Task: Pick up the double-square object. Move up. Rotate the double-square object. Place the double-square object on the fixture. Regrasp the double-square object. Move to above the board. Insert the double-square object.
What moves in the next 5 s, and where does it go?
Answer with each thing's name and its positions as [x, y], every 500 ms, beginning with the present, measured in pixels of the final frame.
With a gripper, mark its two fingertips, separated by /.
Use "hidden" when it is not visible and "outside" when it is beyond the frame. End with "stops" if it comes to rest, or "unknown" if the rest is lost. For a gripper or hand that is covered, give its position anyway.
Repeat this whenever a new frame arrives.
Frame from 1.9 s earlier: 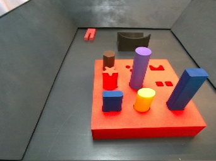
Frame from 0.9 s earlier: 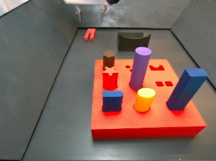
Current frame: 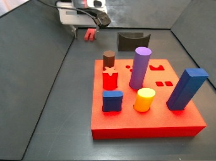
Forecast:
red double-square slotted block: [90, 34] [89, 34] [88, 34] [89, 31] [91, 25] [94, 19] [97, 16] [99, 16] [101, 17] [102, 18] [103, 19]
gripper: [95, 38]/[78, 38] [92, 38]/[82, 38] [91, 38]/[84, 38] [93, 37]/[85, 37] [93, 31]/[85, 31] [100, 23]/[91, 23] [101, 20]/[92, 20] [100, 21]/[93, 19] [99, 21]/[94, 19] [98, 22]/[95, 18] [96, 22]/[97, 18]

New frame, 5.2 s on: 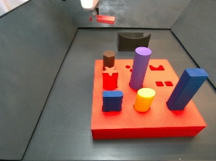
red double-square slotted block: [102, 19] [102, 20] [100, 21] [98, 22] [96, 24] [95, 27] [95, 36] [96, 43] stops
gripper: [96, 22]/[97, 18] [94, 22]/[99, 18] [93, 21]/[100, 19] [92, 21]/[101, 19] [92, 20]/[101, 20] [92, 24]/[100, 24] [92, 35]/[100, 34] [88, 41]/[106, 40] [88, 31]/[106, 30] [87, 19]/[106, 18] [87, 21]/[105, 18]

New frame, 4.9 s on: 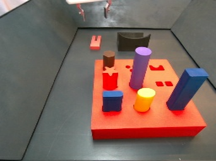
gripper: [86, 21]/[105, 18] [88, 23]/[103, 18] [90, 24]/[101, 17] [93, 24]/[98, 16] [97, 24]/[95, 16] [100, 24]/[92, 17] [103, 23]/[89, 18] [105, 21]/[87, 19] [106, 20]/[86, 20] [105, 25]/[86, 25] [105, 35]/[87, 35]

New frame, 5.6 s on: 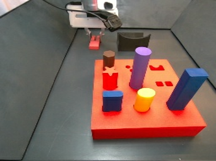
red double-square slotted block: [94, 43] [94, 34] [94, 24] [93, 11] [95, 2] [106, 8] [117, 12] [126, 10] [132, 0] [135, 2] [135, 8]
gripper: [100, 41]/[93, 41] [100, 32]/[92, 32] [101, 23]/[92, 23] [100, 10]/[91, 10] [102, 2]/[92, 3] [112, 8]/[102, 8] [123, 12]/[112, 12] [131, 8]/[121, 9] [136, 2]/[126, 2] [140, 2]/[131, 2] [138, 16]/[129, 16]

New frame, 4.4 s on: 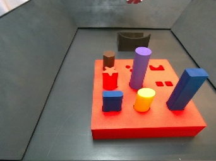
red double-square slotted block: [135, 0] [135, 7] [134, 23] [134, 33] [134, 37] stops
gripper: [140, 2]/[130, 2] [139, 13]/[129, 13] [137, 31]/[128, 31] [137, 41]/[129, 41] [143, 37]/[125, 37] [146, 23]/[126, 22] [150, 13]/[128, 10] [155, 2]/outside [153, 2]/outside [152, 0]/outside outside

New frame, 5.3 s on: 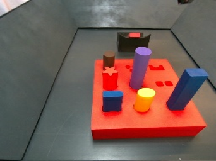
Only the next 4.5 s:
red double-square slotted block: [134, 38] [134, 38] [134, 38] [134, 38] [134, 38] [135, 34] [137, 26] hidden hidden hidden
gripper: outside outside [145, 13]/[124, 12] [143, 27]/[123, 28] [143, 36]/[123, 36] [139, 36]/[127, 36] [142, 27]/[132, 27] [147, 9]/[137, 9] outside outside

